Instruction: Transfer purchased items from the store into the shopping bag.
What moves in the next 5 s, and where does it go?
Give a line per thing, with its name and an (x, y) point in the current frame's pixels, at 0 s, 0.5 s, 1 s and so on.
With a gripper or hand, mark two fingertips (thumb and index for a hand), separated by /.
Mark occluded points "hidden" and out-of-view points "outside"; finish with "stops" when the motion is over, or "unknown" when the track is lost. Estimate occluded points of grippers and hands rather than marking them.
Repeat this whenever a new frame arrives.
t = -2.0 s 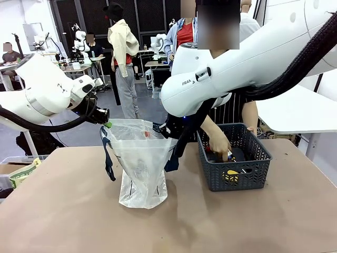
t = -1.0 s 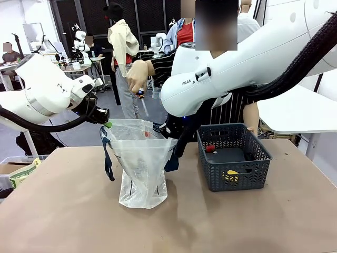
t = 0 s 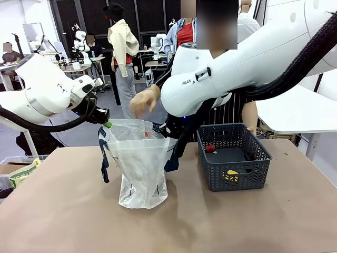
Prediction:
yellow tape measure: (231, 176) (231, 176) (231, 176) (231, 176) (231, 176) (239, 160) (247, 157) (246, 156) (245, 155) (239, 143) (231, 129)
small red item: (210, 149) (210, 149) (211, 150) hidden hidden (231, 158) (239, 156) (239, 155) (240, 155) hidden hidden
small black rectangular item: (250, 158) (250, 158) (250, 158) (250, 158) (250, 158) (250, 158) (250, 158) (250, 157) (251, 156) (247, 146) (242, 134)
hand on the left: (151, 111)/(139, 118) (220, 126)/(216, 131) (222, 148)/(217, 153) (228, 144)/(227, 155) (232, 159)/(232, 168) (234, 161)/(246, 155) (241, 159)/(255, 153) (241, 158)/(254, 151) (242, 157)/(253, 149) (238, 143)/(245, 142) (234, 126)/(236, 134)

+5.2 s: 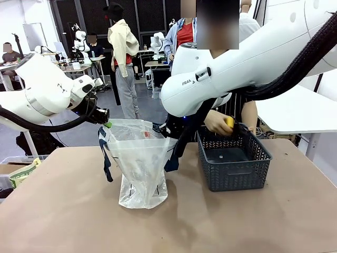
translucent shopping bag with navy handles: (141, 161) (141, 161) (141, 161) (141, 161) (141, 161) (141, 161) (140, 161) (139, 161) (135, 162) (133, 165) (132, 166)
dark gray plastic basket: (234, 157) (234, 157) (234, 157) (234, 157) (234, 157) (234, 157) (228, 147) (229, 127) (248, 115) (263, 101) (274, 99)
yellow tape measure: (229, 123) hidden (145, 105) (137, 133) (136, 153) (135, 170) (135, 170) (135, 170) (134, 172) (133, 173) (132, 174)
small red item: hidden hidden (140, 109) (133, 129) hidden hidden hidden hidden hidden hidden hidden
small black rectangular item: (240, 130) hidden (143, 116) (136, 136) hidden hidden hidden hidden hidden hidden hidden
hand on the left: (232, 119)/(232, 131) outside (148, 103)/(140, 111) (143, 123)/(130, 132) outside outside (197, 139)/(197, 152) (201, 123)/(201, 134) (220, 109)/(224, 117) (238, 99)/(247, 106) (254, 95)/(265, 101)
hand on the right: (247, 129)/(255, 137) (247, 129)/(255, 137) (247, 129)/(255, 137) (247, 129)/(255, 137) (247, 129)/(254, 137) (247, 128)/(253, 137) (242, 120)/(247, 129) (233, 109)/(239, 118) outside outside outside
robot's left gripper: (109, 126)/(109, 126) (109, 126)/(109, 126) (109, 126)/(109, 126) (109, 126)/(109, 126) (109, 126)/(109, 126) (109, 126)/(109, 126) (109, 126)/(109, 126) (116, 125)/(112, 126) (128, 117)/(118, 124) (134, 118)/(127, 127) (136, 121)/(129, 129)
robot's right gripper: (174, 144)/(174, 144) (174, 144)/(174, 144) (174, 144)/(174, 144) (174, 144)/(174, 144) (174, 144)/(174, 144) (174, 144)/(174, 144) (174, 144)/(174, 144) (171, 144)/(171, 144) (165, 143)/(164, 143) (157, 142)/(157, 142) (146, 143)/(146, 143)

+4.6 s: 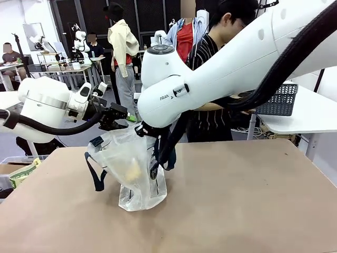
dark gray plastic basket: (266, 99) (276, 99) (285, 99) (293, 100) (296, 101) stops
hand on the left: (242, 97)/(252, 103) (257, 94)/(268, 101) (273, 92)/(285, 98) (285, 90)/(298, 97) (283, 95)/(295, 103) (283, 99)/(293, 107) stops
robot's left gripper: (135, 120)/(127, 129) (137, 121)/(129, 129) (140, 126)/(133, 133) (143, 131)/(136, 137) (145, 133)/(137, 139) (146, 137)/(143, 139) (145, 138)/(145, 139) (145, 139)/(145, 139) (146, 139)/(146, 139) (147, 137)/(140, 139) (146, 136)/(138, 138)
robot's right gripper: (154, 142)/(154, 142) (145, 144)/(145, 144) (142, 143)/(142, 143) stops

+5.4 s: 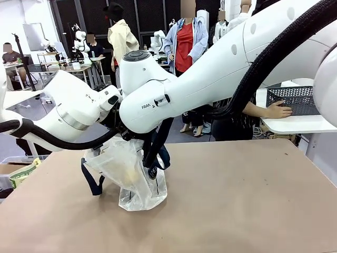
robot's left gripper: (144, 134)/(135, 136) (140, 131)/(130, 131) (139, 131)/(129, 131) (141, 130)/(131, 130) (141, 131)/(129, 132) (138, 129)/(123, 130) (133, 129)/(117, 129) (126, 123)/(109, 125) (109, 113)/(92, 118) (101, 123)/(85, 130) (98, 136)/(83, 144)
robot's right gripper: (142, 145)/(141, 145) (142, 145)/(141, 146) (145, 144)/(144, 144) (148, 139)/(148, 140) (151, 138)/(151, 138) (152, 139)/(152, 139) (151, 139)/(151, 139) (152, 140)/(152, 140) (154, 141)/(154, 141) stops

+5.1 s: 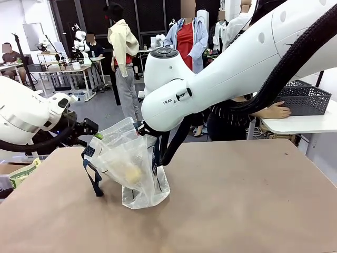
translucent shopping bag with navy handles: (130, 164) (130, 164) (130, 164) (131, 166) (131, 167) (132, 169) stops
robot's left gripper: (100, 138)/(86, 146) (108, 143)/(97, 149) (106, 144)/(103, 146) (109, 142)/(108, 143) (121, 135)/(115, 142) (128, 130)/(122, 141) (132, 131)/(126, 141) (134, 133)/(128, 142) (136, 136)/(129, 145) (139, 138)/(131, 146) (139, 142)/(136, 145)
robot's right gripper: (155, 141)/(154, 141) (155, 142)/(154, 142) (155, 142)/(154, 142) (155, 142)/(154, 142) (153, 143)/(153, 143) (148, 144)/(147, 144) (144, 145)/(144, 145) (141, 146)/(141, 146) (137, 147)/(136, 147) stops

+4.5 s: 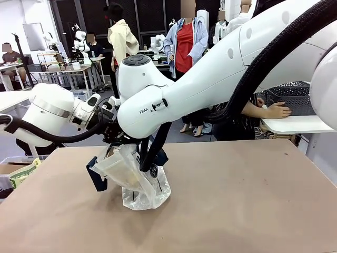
translucent shopping bag with navy handles: (133, 172) (133, 172) (132, 172) (133, 170) (133, 169) (132, 169) (131, 168) (122, 165) (99, 156) (75, 156) (54, 165)
yellow tape measure: (132, 179) (132, 179) (132, 179) (132, 179) (132, 179) (131, 179) (130, 178) (123, 177) (104, 169) (80, 170) (56, 179)
robot's left gripper: (139, 138)/(131, 146) (139, 142)/(136, 145) (137, 144)/(137, 144) (137, 144)/(137, 145) (137, 144)/(136, 145) (136, 145)/(135, 145) (133, 146)/(133, 146) (127, 136)/(127, 136) (103, 114)/(103, 115) (65, 100)/(64, 100) (22, 112)/(21, 113)
robot's right gripper: (136, 147)/(136, 147) (137, 148)/(136, 148) (137, 148)/(136, 148) (141, 141)/(132, 143) (164, 116)/(142, 119) (265, 106)/(237, 105) outside/(305, 130) (334, 130)/(302, 123) stops

